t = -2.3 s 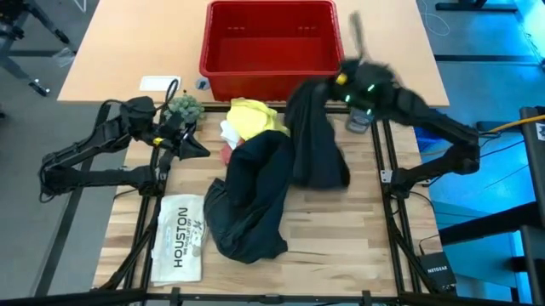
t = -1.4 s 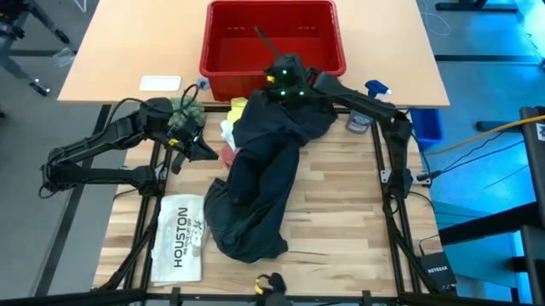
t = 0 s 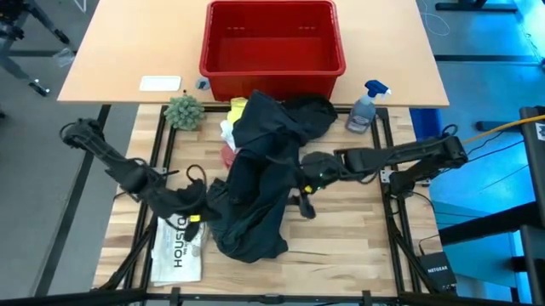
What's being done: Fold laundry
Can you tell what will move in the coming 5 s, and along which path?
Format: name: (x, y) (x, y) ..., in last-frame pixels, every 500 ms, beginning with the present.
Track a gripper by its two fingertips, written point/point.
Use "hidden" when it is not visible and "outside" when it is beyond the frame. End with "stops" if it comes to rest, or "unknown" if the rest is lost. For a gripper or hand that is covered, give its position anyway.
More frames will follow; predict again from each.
dark blue jeans: (250, 198) (250, 198) (250, 198) (250, 198) (256, 192) (267, 190) (266, 196) (263, 190) stops
robot's left gripper: (222, 217)/(222, 217) (207, 233)/(207, 233) (208, 230)/(208, 230) (211, 221)/(211, 221) (217, 200)/(217, 200) (218, 200)/(218, 200) (217, 209)/(217, 209) (228, 225)/(228, 225) (235, 228)/(235, 228) (243, 225)/(243, 225) (232, 193)/(232, 193)
robot's right gripper: (278, 204)/(275, 192) (255, 224)/(251, 212) (250, 232)/(246, 221) (244, 218)/(244, 218) (258, 164)/(258, 164) (265, 158)/(265, 158) (265, 189)/(265, 189) (247, 145)/(247, 143) (264, 105)/(264, 100) (320, 168)/(318, 157) (295, 215)/(295, 205)

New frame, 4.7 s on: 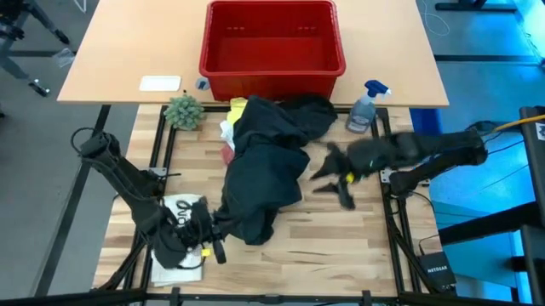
dark blue jeans: (261, 187) (261, 187) (260, 187) (257, 189) (246, 200) (236, 195) (238, 178) (246, 157) (253, 132) (266, 119) (276, 111)
robot's left gripper: (244, 215)/(244, 215) (224, 183)/(224, 183) (221, 185)/(221, 185) (221, 190)/(221, 190) (209, 194)/(209, 194) (199, 225)/(199, 225) (197, 227)/(197, 227) (211, 223)/(211, 223) (245, 214)/(245, 214) (247, 179)/(248, 179) (220, 122)/(220, 122)
robot's right gripper: (312, 191)/(310, 181) (285, 222)/(286, 212) (258, 248)/(260, 238) (250, 224)/(255, 217) (223, 233)/(223, 232) (217, 175)/(217, 175) (220, 165)/(220, 165) (238, 102)/(238, 102) (257, 58)/(257, 58) (286, 16)/(286, 16) outside

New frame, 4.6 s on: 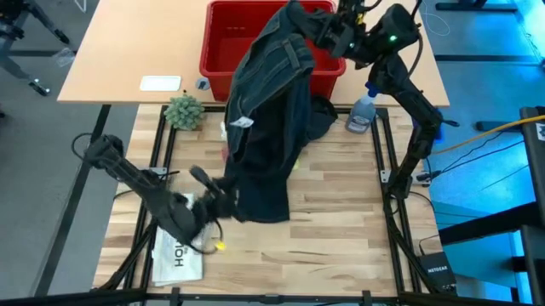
dark blue jeans: (268, 116) (278, 110) (285, 106) (287, 105) (287, 105) (288, 105) (288, 105) (288, 105) (271, 100) (257, 105) (252, 117)
robot's left gripper: (242, 167)/(242, 167) (216, 113)/(216, 113) (217, 115)/(223, 123) (236, 125)/(244, 135) (242, 122)/(251, 132) (234, 127)/(244, 137) (231, 122)/(242, 131) (238, 111)/(249, 120) (202, 83)/(203, 84) (155, 52)/(155, 52) (162, 55)/(162, 55)
robot's right gripper: (291, 9)/(291, 9) outside outside outside outside outside outside outside (302, 6)/(302, 6) (304, 40)/(304, 38) (308, 90)/(307, 80)

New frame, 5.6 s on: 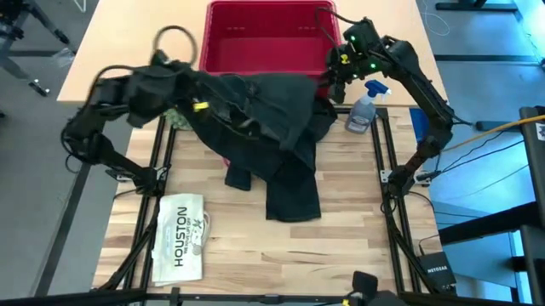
dark blue jeans: (264, 132) (263, 137) (262, 138) (262, 138) (262, 138) (263, 136) (264, 127) (268, 116) (268, 124) (268, 128) (272, 149)
robot's left gripper: (206, 72)/(206, 72) (207, 68)/(207, 68) (210, 70)/(210, 70) (210, 71)/(210, 71) (210, 70)/(210, 70) (212, 70)/(212, 70) (209, 68)/(209, 68) (191, 35)/(191, 35) (183, 129)/(183, 129) (200, 65)/(200, 65) (210, 89)/(210, 89)
robot's right gripper: (318, 87)/(320, 80) (305, 124)/(307, 119) (276, 156)/(278, 151) (261, 171)/(264, 157) (259, 162)/(266, 145) (265, 146)/(276, 133) (290, 106)/(291, 106) (340, 15)/(340, 15) (354, 95)/(354, 95) (325, 67)/(325, 67) (327, 83)/(327, 83)

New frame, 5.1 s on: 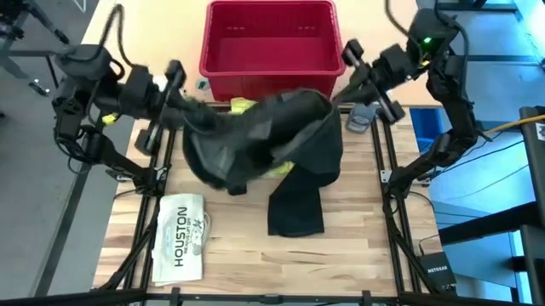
dark blue jeans: (272, 153) (272, 141) (269, 119) (261, 123) (259, 127) (261, 149) (279, 187) (285, 160) (272, 150) (272, 152) (258, 119)
robot's left gripper: (207, 112)/(207, 112) (195, 147)/(195, 147) (179, 26)/(179, 26) (210, 39)/(210, 39) (181, 76)/(181, 76) (122, 86)/(122, 86) (123, 232)/(123, 232) (192, 81)/(192, 81) (185, 101)/(185, 101) (193, 60)/(193, 60) (177, 27)/(177, 27)
robot's right gripper: (335, 96)/(335, 96) (358, 125)/(358, 125) (328, 13)/(328, 13) (296, 34)/(296, 34) (330, 76)/(330, 76) (410, 81)/(410, 81) (501, 188)/(501, 188) (401, 107)/(401, 107) (367, 101)/(367, 101) (357, 71)/(357, 71) (311, 18)/(311, 18)

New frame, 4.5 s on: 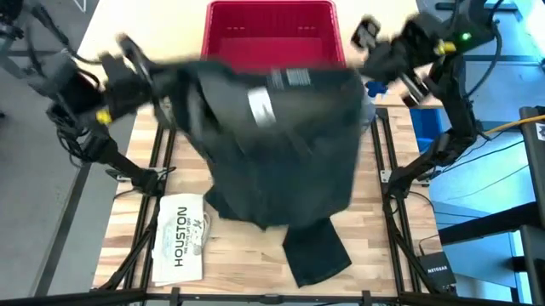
dark blue jeans: (272, 152) (258, 119) (259, 126) (260, 133) (263, 140) (266, 146) (268, 151) (267, 154) stops
robot's left gripper: (193, 60)/(193, 60) (177, 27)/(177, 27) (175, 22)/(175, 23) (195, 51)/(195, 51) (217, 72)/(217, 73) (220, 70)/(220, 70) (221, 65)/(221, 65) (220, 61)/(220, 61) (219, 70)/(219, 70) stops
robot's right gripper: (357, 71)/(357, 71) (311, 18)/(311, 18) (311, 21)/(311, 21) (317, 53)/(317, 53) (328, 68)/(328, 68) (331, 80)/(332, 80) (341, 69)/(341, 69) (338, 68)/(338, 66) (309, 92)/(312, 78) (292, 120)/(294, 111) (306, 97)/(305, 87)

